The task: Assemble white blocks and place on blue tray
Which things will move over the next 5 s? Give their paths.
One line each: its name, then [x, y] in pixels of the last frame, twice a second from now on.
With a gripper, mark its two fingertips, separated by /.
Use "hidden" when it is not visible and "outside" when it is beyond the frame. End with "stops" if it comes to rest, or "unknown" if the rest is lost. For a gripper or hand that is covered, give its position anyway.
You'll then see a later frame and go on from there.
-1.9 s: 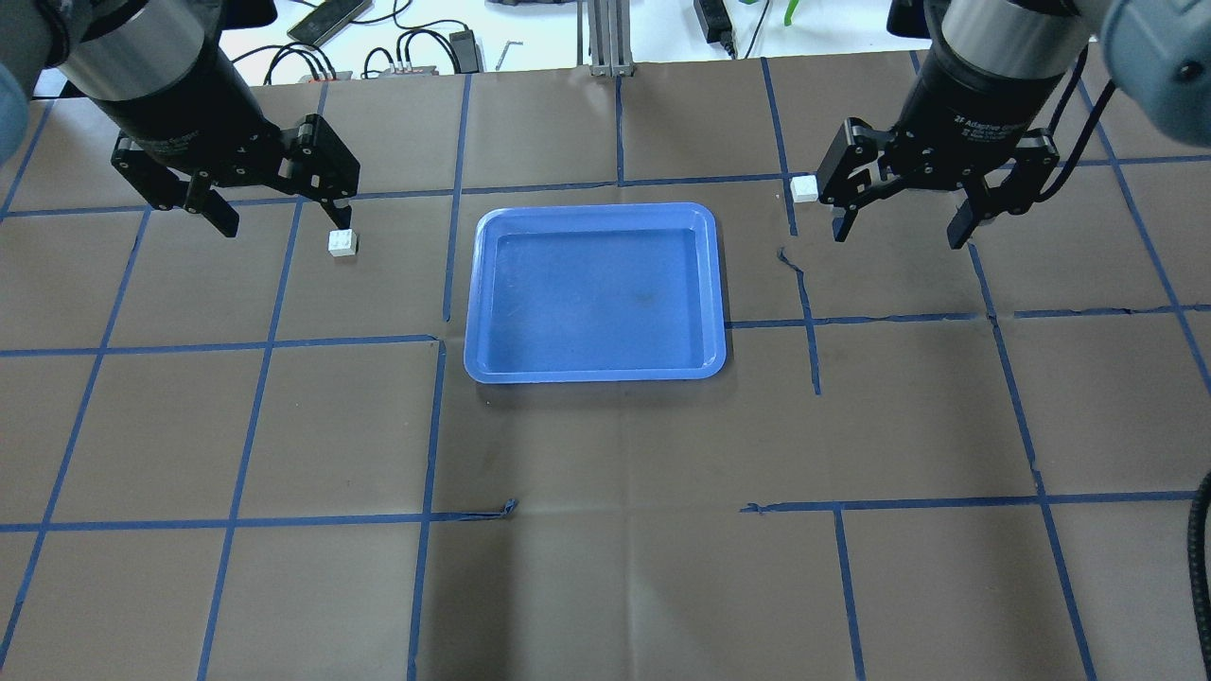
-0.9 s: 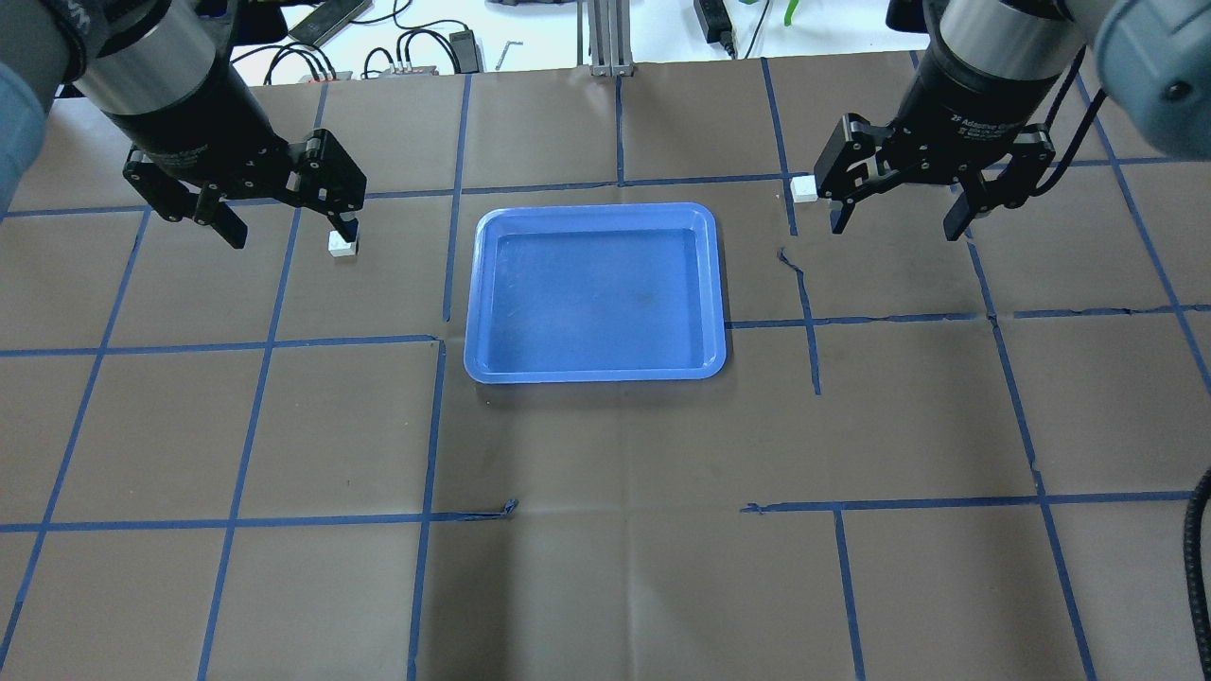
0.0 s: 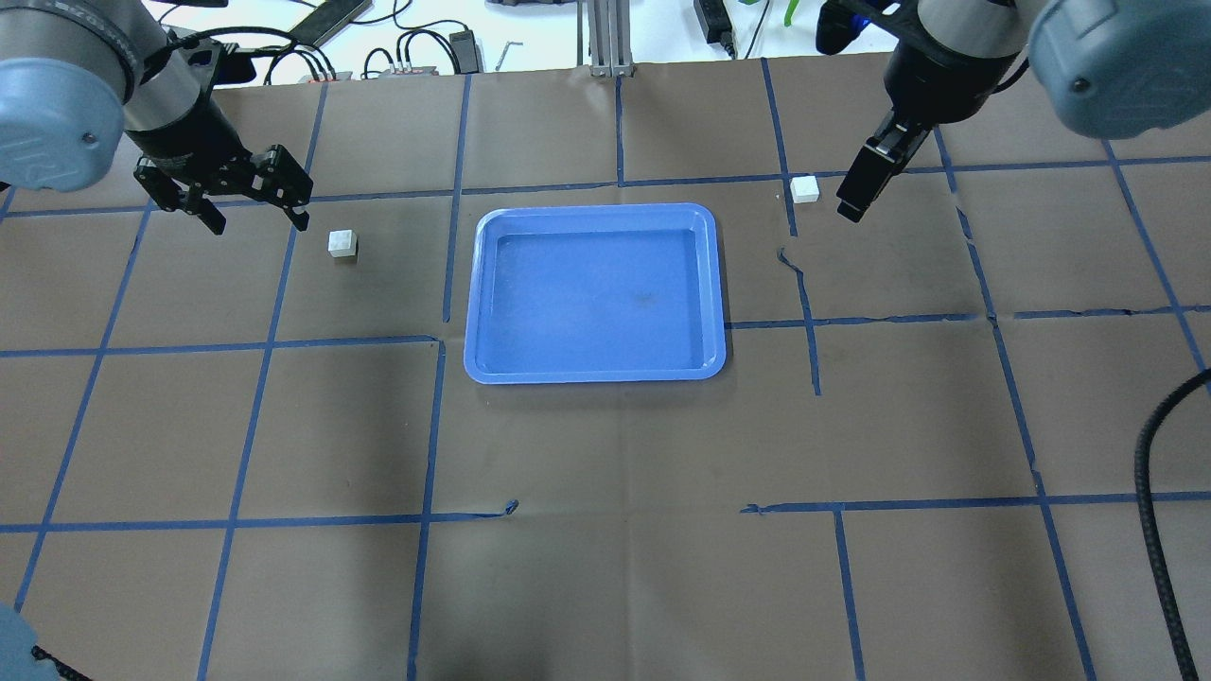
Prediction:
small white block: [342, 242] [342, 242] [344, 241] [347, 239] [351, 236] [372, 240] [448, 261] [508, 278] [550, 292] [567, 306] [570, 308]
small white block: [804, 187] [804, 187] [804, 187] [804, 187] [804, 187] [804, 187] [804, 187] [804, 187] [805, 181] [812, 159] [789, 178]
robot's left gripper: [228, 229]/[304, 224] [273, 242]/[338, 238] [304, 254]/[363, 250] [316, 251]/[364, 249] [329, 247]/[351, 246] [367, 239]/[389, 245] [457, 262]/[470, 279] [508, 273]/[509, 295] [553, 282]/[553, 305] [567, 298]/[567, 320] [565, 278]/[566, 326]
robot's right gripper: [849, 213]/[900, 158] [858, 149]/[865, 85] [861, 107]/[852, 51] [845, 144]/[833, 95] [816, 191]/[802, 141] [812, 210]/[796, 161] [811, 211]/[796, 165] [808, 202]/[800, 176] [808, 193]/[802, 173] [814, 171]/[810, 152] [810, 174]/[809, 155]

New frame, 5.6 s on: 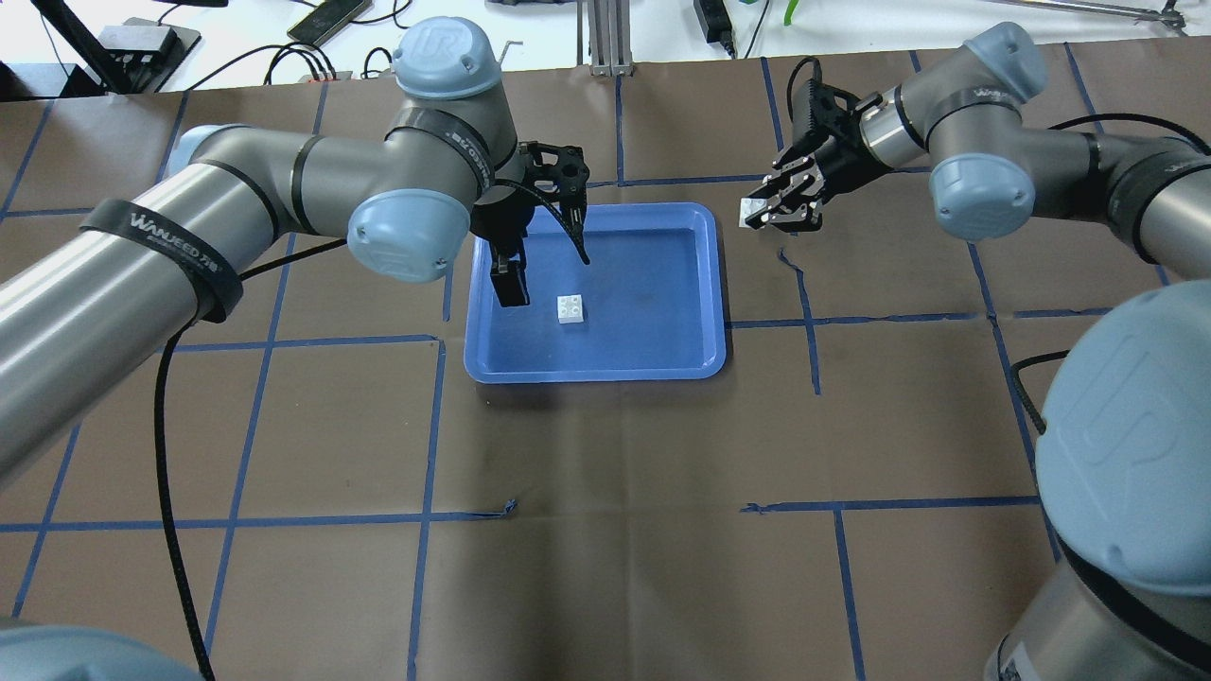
small white block: [753, 212] [677, 243] [612, 291] [599, 313] [594, 320] [593, 319] [594, 313] stops
robot's left gripper: [520, 239]/[523, 300] [449, 229]/[459, 298] [336, 218]/[377, 283] [274, 225]/[360, 252] [262, 236]/[362, 228] stops
robot's right gripper: [753, 221]/[754, 201] [659, 263]/[661, 241] [608, 302]/[608, 279] [598, 327]/[597, 304] [590, 336]/[589, 313] [590, 334]/[589, 311] [594, 325]/[593, 302] stops

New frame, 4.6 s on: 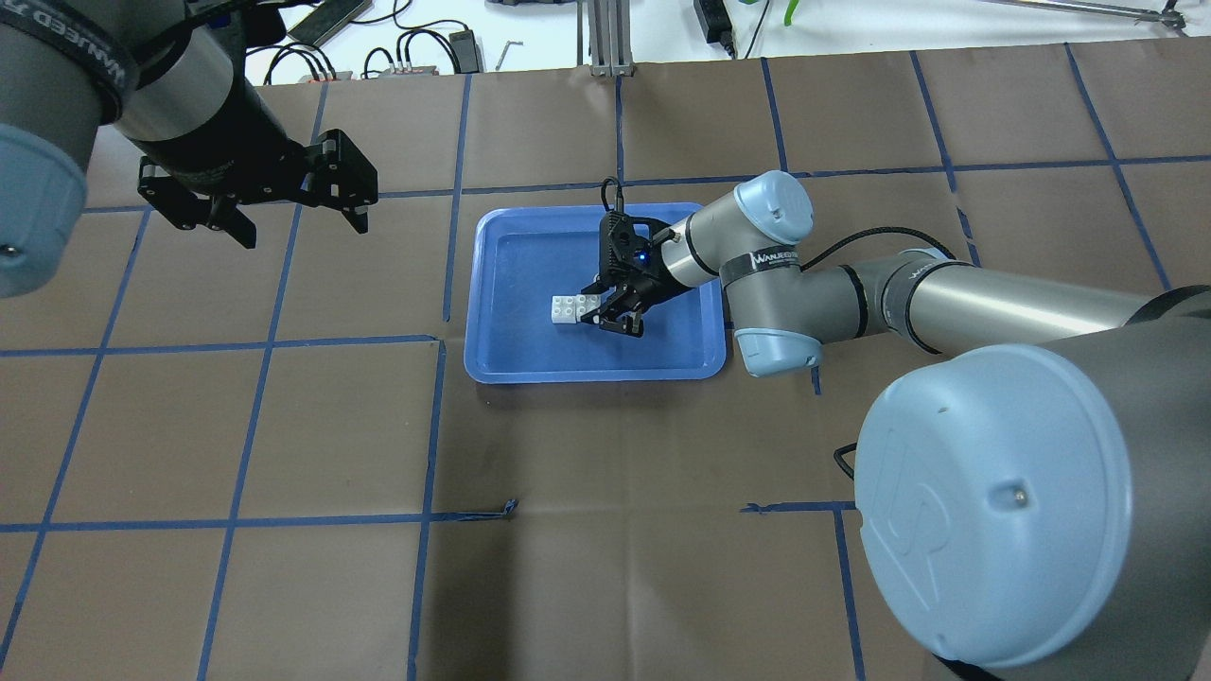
robot's right gripper: [587, 318]/[588, 296] [587, 319]/[587, 296] [588, 320]/[588, 297] [588, 320]/[588, 298] [587, 321]/[588, 296] [587, 325]/[588, 289] [597, 320]/[606, 264] [645, 284]/[670, 233] [747, 249]/[796, 210] [838, 260]/[915, 237] [862, 266]/[962, 260]

